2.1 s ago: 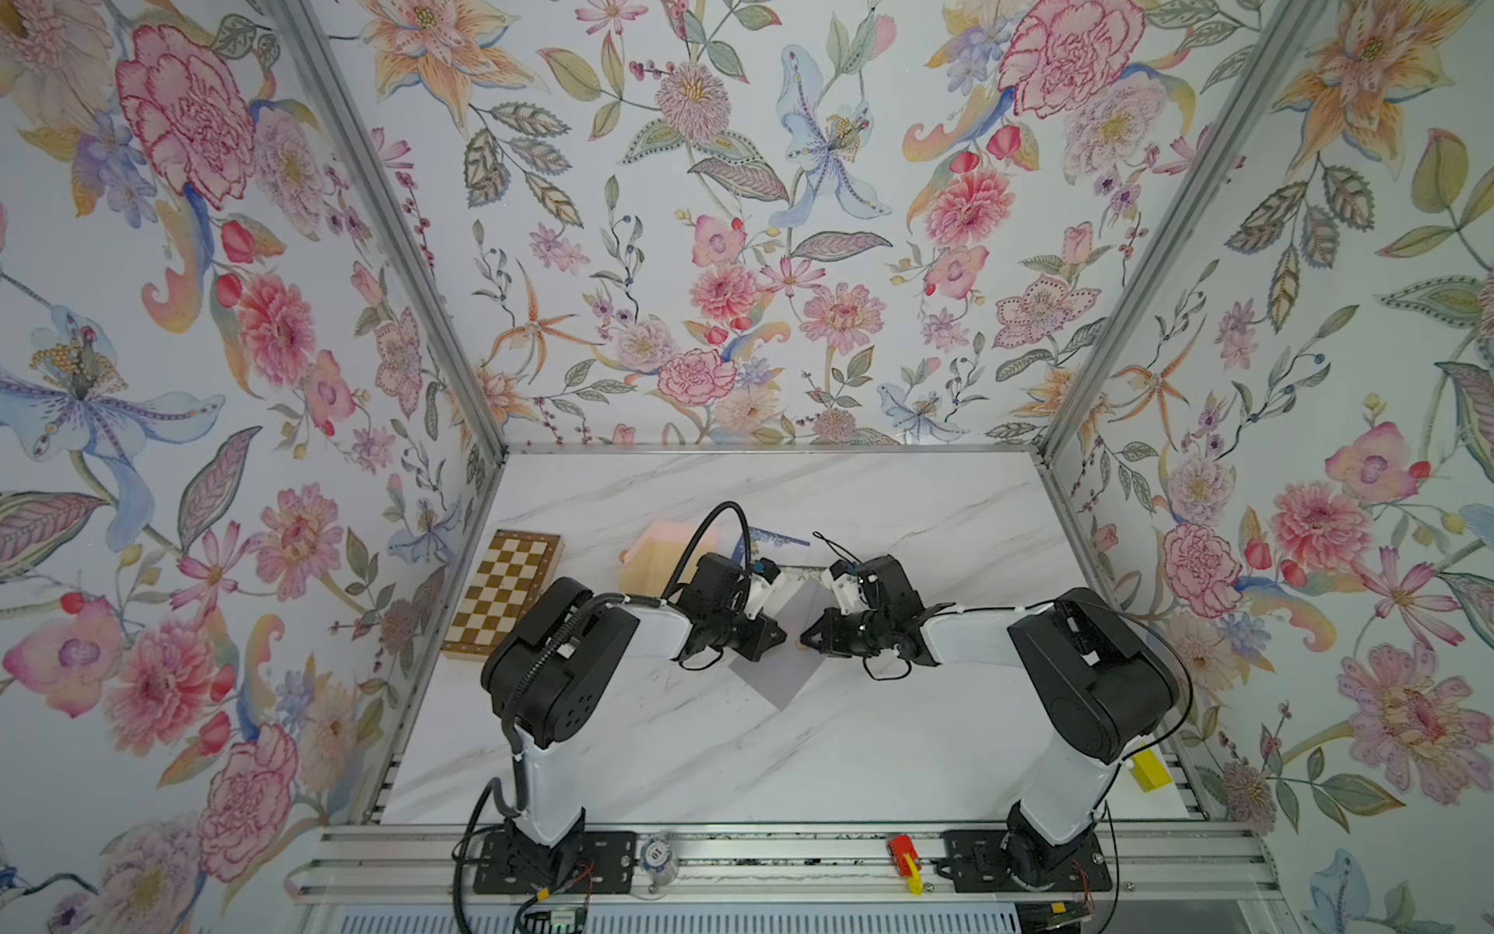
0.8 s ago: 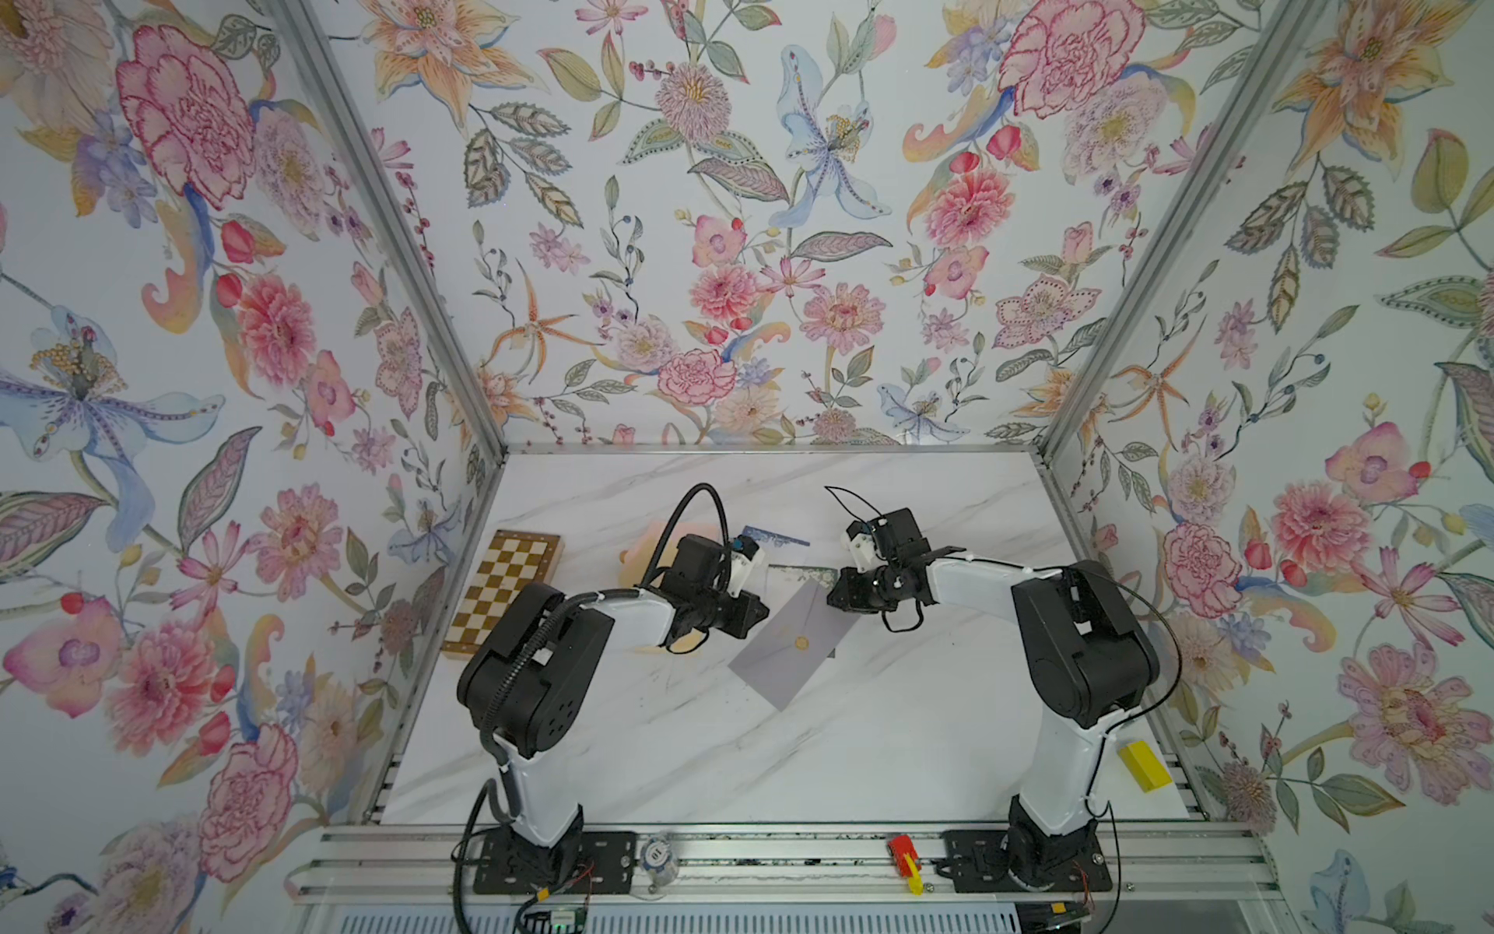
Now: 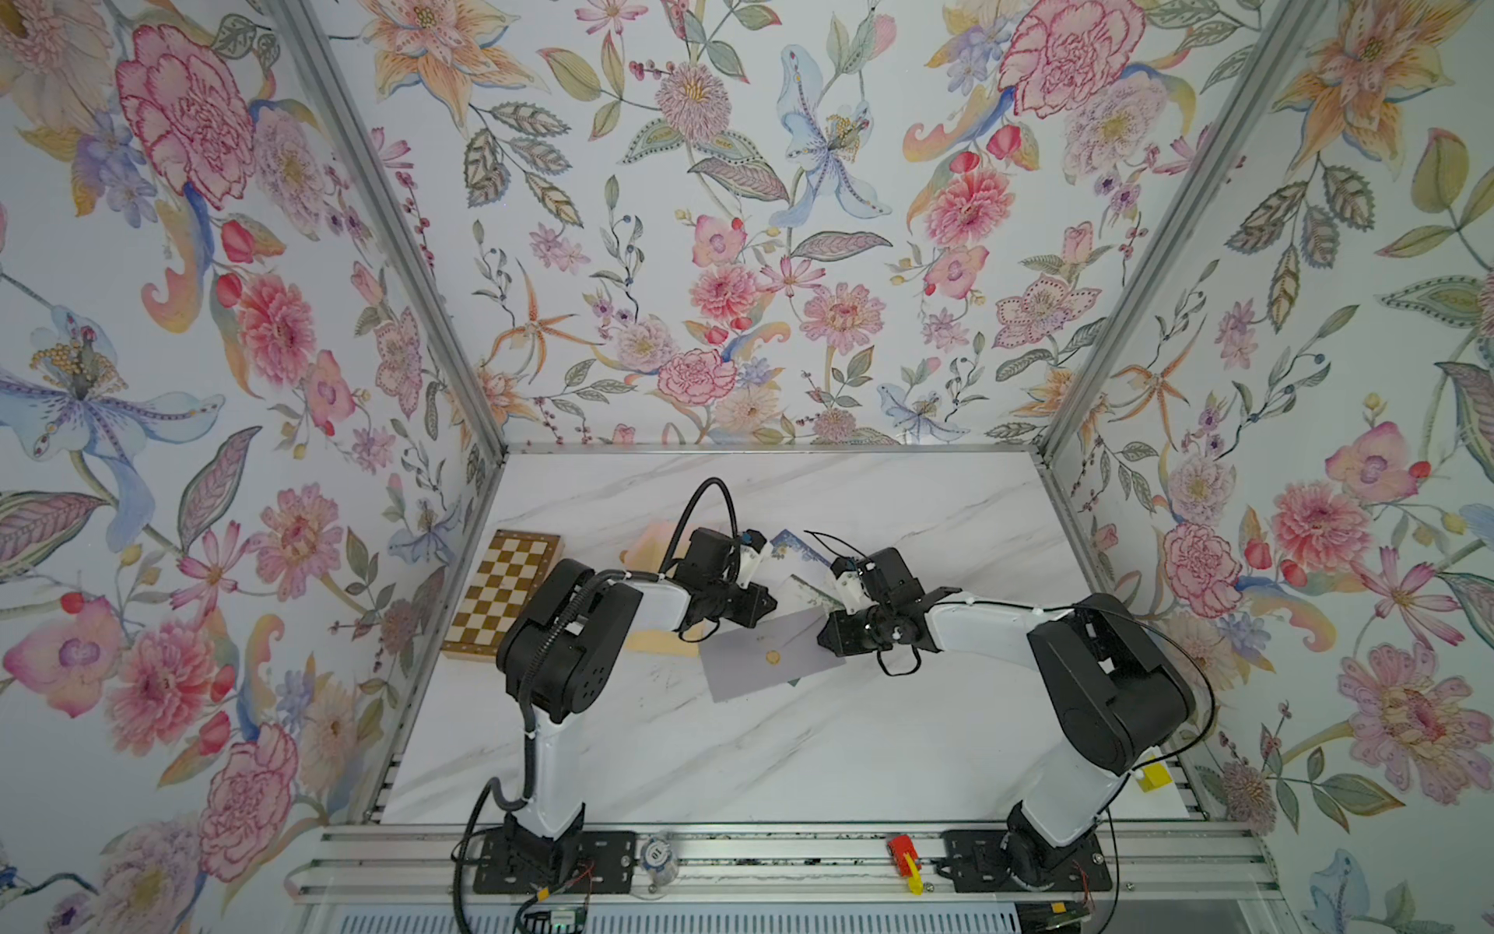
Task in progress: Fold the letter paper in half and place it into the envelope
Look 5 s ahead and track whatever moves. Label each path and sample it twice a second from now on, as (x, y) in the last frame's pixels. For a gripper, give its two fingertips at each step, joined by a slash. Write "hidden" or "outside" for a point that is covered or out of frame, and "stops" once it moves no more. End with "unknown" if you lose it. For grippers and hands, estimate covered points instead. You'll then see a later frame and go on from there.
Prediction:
grey envelope: (773, 656) (777, 665) (777, 665) (796, 668) (815, 671) (827, 672) (833, 671) (850, 663) (850, 661) (862, 654) (878, 644)
blue-bordered letter paper: (775, 588) (791, 598) (794, 598) (784, 600) (774, 603) (768, 605) (768, 605) (766, 607) (766, 607) (764, 612) (761, 619)
robot's left gripper: (772, 604)/(774, 605) (774, 603)/(776, 604) (784, 609)/(787, 610) (784, 621)/(787, 622) (792, 634)/(794, 635) (807, 609)/(809, 611) stops
robot's right gripper: (819, 642)/(825, 641) (825, 674)/(835, 673) (830, 626)/(842, 626) (825, 616)/(835, 618) (819, 595)/(828, 597) (815, 611)/(824, 612) (819, 649)/(827, 650) (879, 642)/(887, 646) (810, 631)/(816, 633) (788, 662)/(793, 664) (835, 661)/(842, 663)

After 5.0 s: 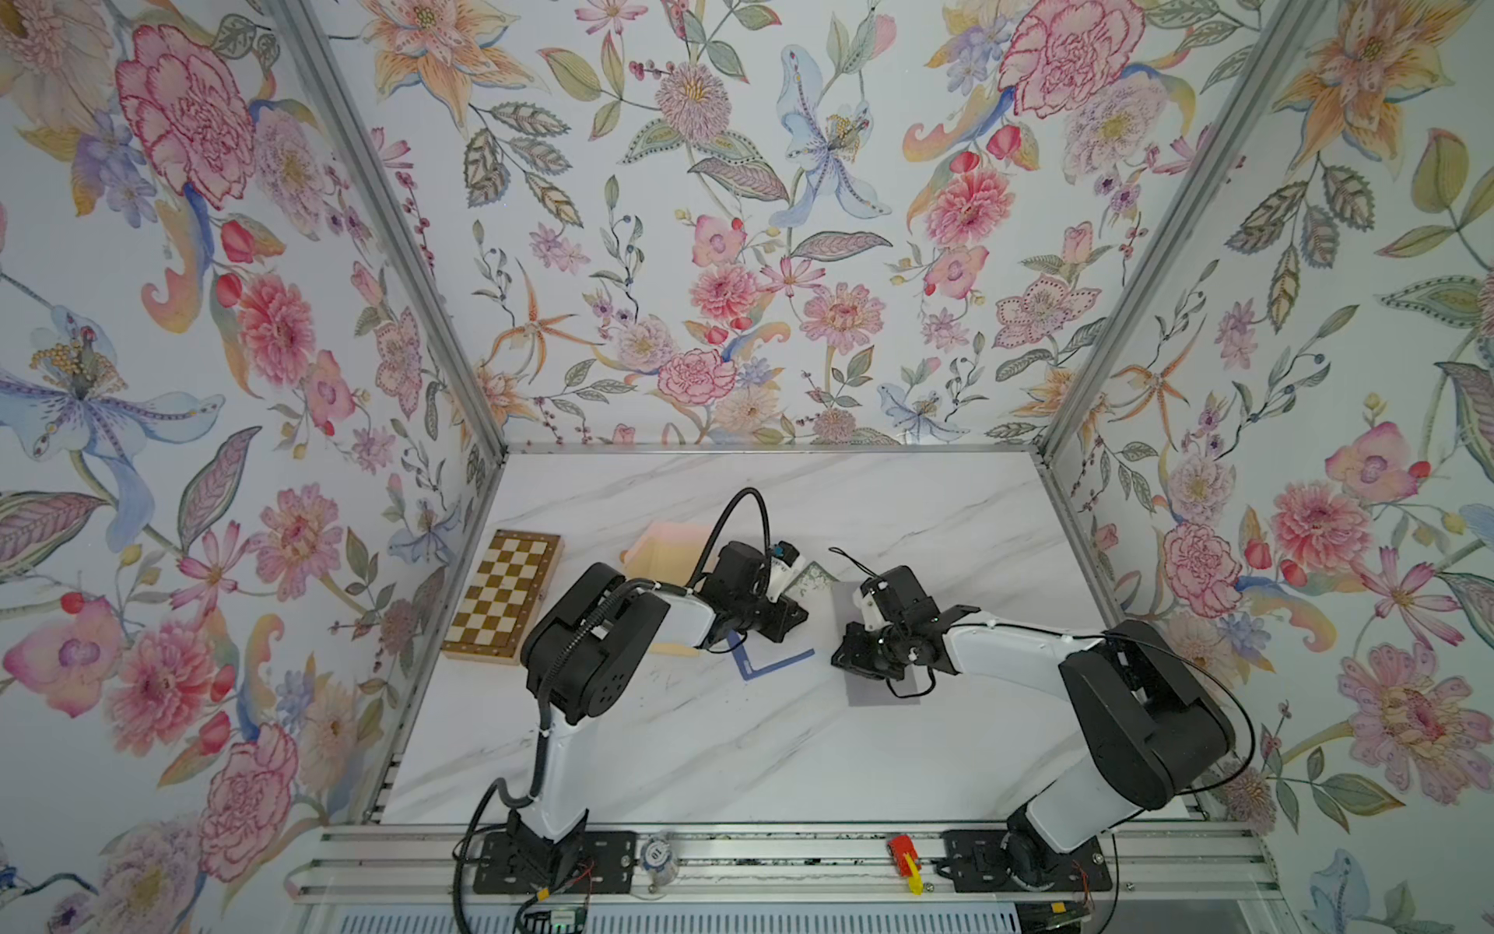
grey envelope: (878, 644) (889, 612) (890, 612) (892, 614) (889, 607) (886, 599) (888, 594) stops
blue-bordered letter paper: (761, 619) (763, 623) (763, 623) (763, 624) (766, 631) (770, 640) (772, 646) stops
robot's left gripper: (803, 615)/(805, 616) (803, 615)/(805, 616) (803, 615)/(805, 616) (803, 616)/(804, 617) (803, 616)/(805, 617) (803, 616)/(805, 617) (803, 617)/(804, 619) (802, 608)/(806, 611) (767, 610)/(772, 612) (755, 607)/(760, 608) (754, 588)/(764, 591)
robot's right gripper: (834, 661)/(842, 663) (911, 655)/(922, 660) (851, 632)/(860, 634) (833, 624)/(841, 627) (827, 628)/(834, 630) (828, 624)/(836, 626) (837, 564)/(846, 568) (832, 566)/(842, 569) (830, 597)/(841, 599) stops

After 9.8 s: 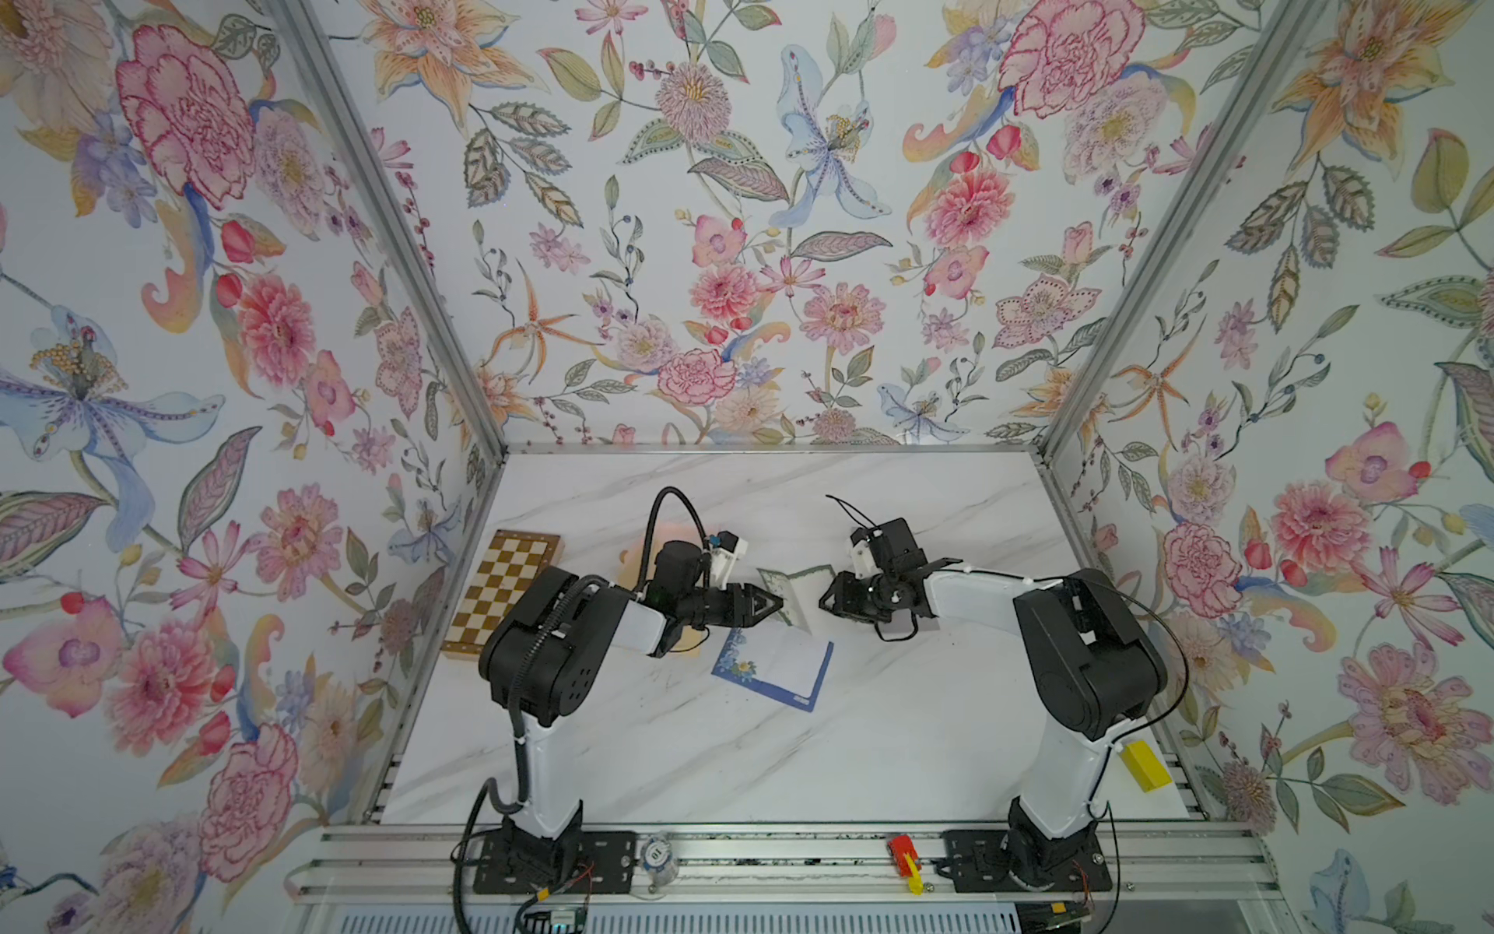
robot's left gripper: (765, 601)/(781, 602) (765, 599)/(781, 600) (762, 600)/(779, 601) (763, 598)/(779, 600) (771, 586)/(786, 588) (780, 581)/(795, 585) (779, 590)/(795, 593) (777, 602)/(789, 603) (780, 611)/(786, 611) (786, 596)/(787, 596) (802, 578)/(802, 578)

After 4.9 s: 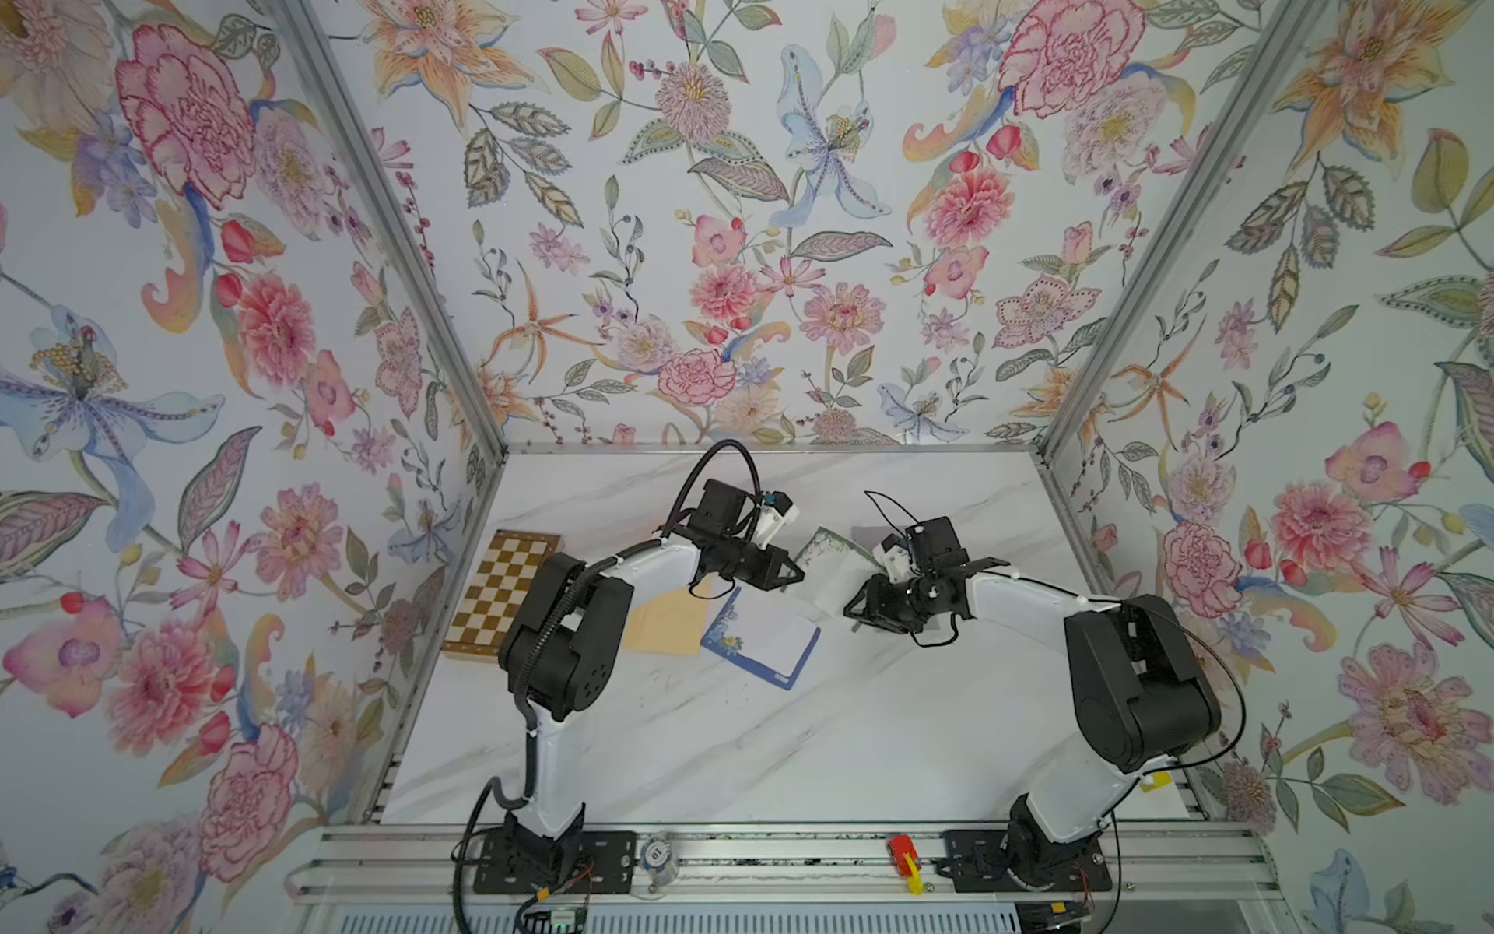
green-bordered letter paper: (824, 579) (815, 591) (812, 612) (812, 611) (809, 607) (808, 607) (808, 607) (808, 601) (816, 604) (823, 599) (829, 594)
robot's left gripper: (801, 576)/(802, 576) (794, 588)/(794, 589) (788, 606)/(788, 606) (789, 602)/(789, 602) (783, 609)/(785, 610) (779, 603)/(784, 606) (773, 612)/(776, 613) (775, 600)/(775, 601) (786, 600)/(787, 600) (793, 599)/(794, 599) (804, 592)/(804, 592)

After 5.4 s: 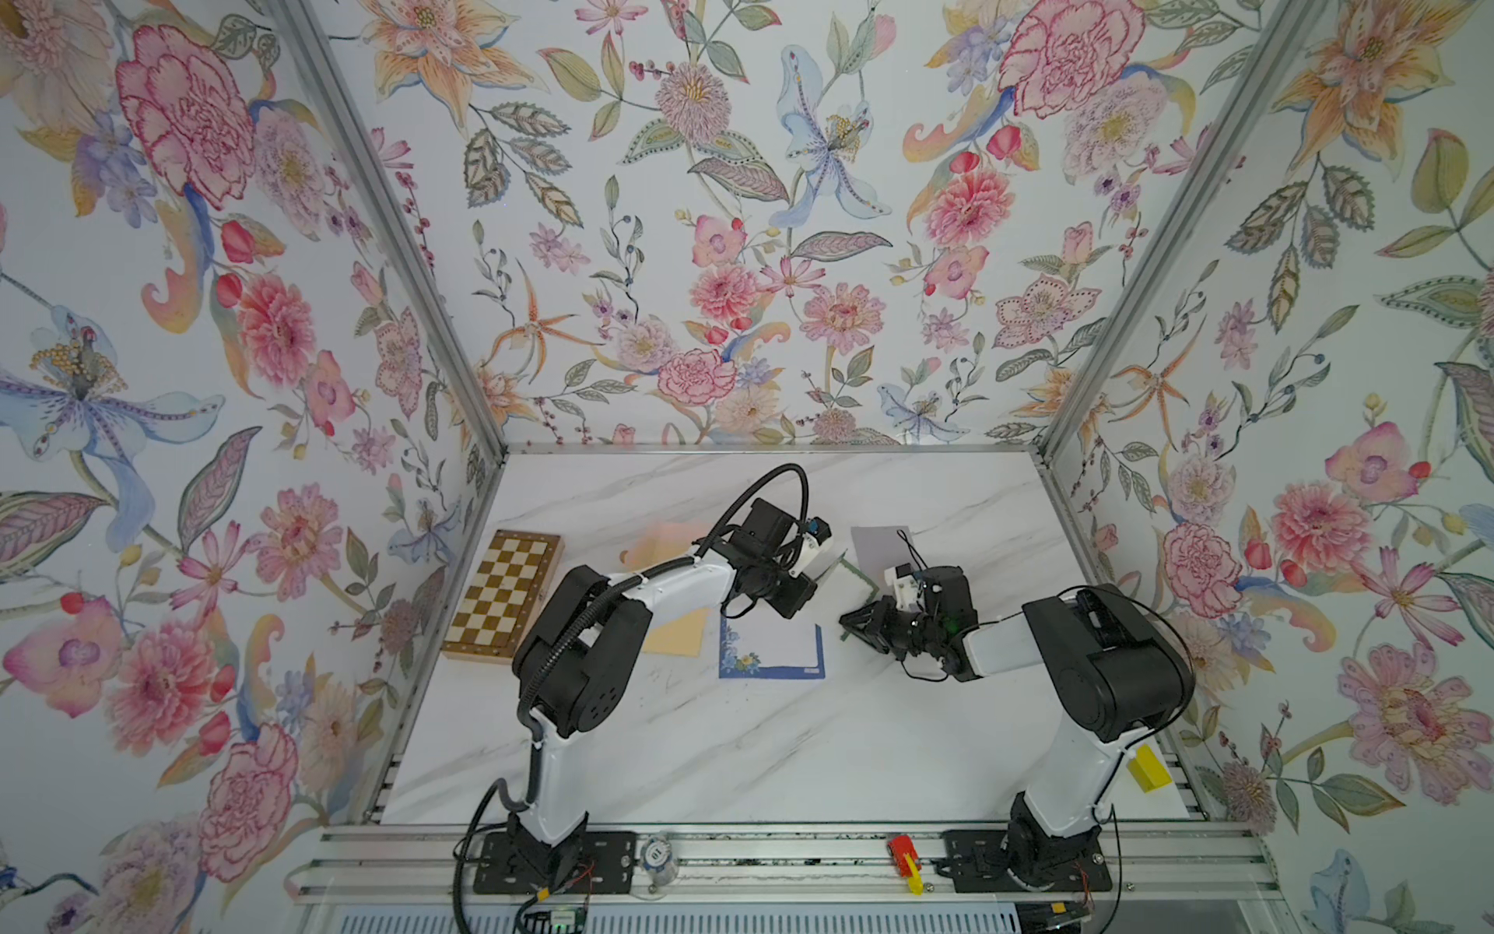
green-bordered letter paper: (829, 595) (829, 595) (829, 595) (829, 595) (826, 598) (828, 600) (830, 607) (831, 615) (831, 620) (831, 628) (829, 633)
robot's left gripper: (811, 595)/(811, 596) (821, 599)/(821, 600) (826, 604)/(826, 604) (824, 606)/(825, 606) (827, 611)/(828, 611) (825, 612)/(826, 613) (830, 623)/(830, 624) (828, 635)/(828, 636) (826, 639)/(826, 640) stops
robot's right gripper: (841, 620)/(844, 624) (841, 620)/(844, 624) (848, 616)/(851, 621) (881, 586)/(887, 592) (886, 546)/(892, 552) (851, 547)/(856, 552) (844, 587)/(850, 591) (847, 611)/(853, 614) (852, 611)/(858, 614) (848, 599)/(852, 602) (821, 609)/(824, 611)

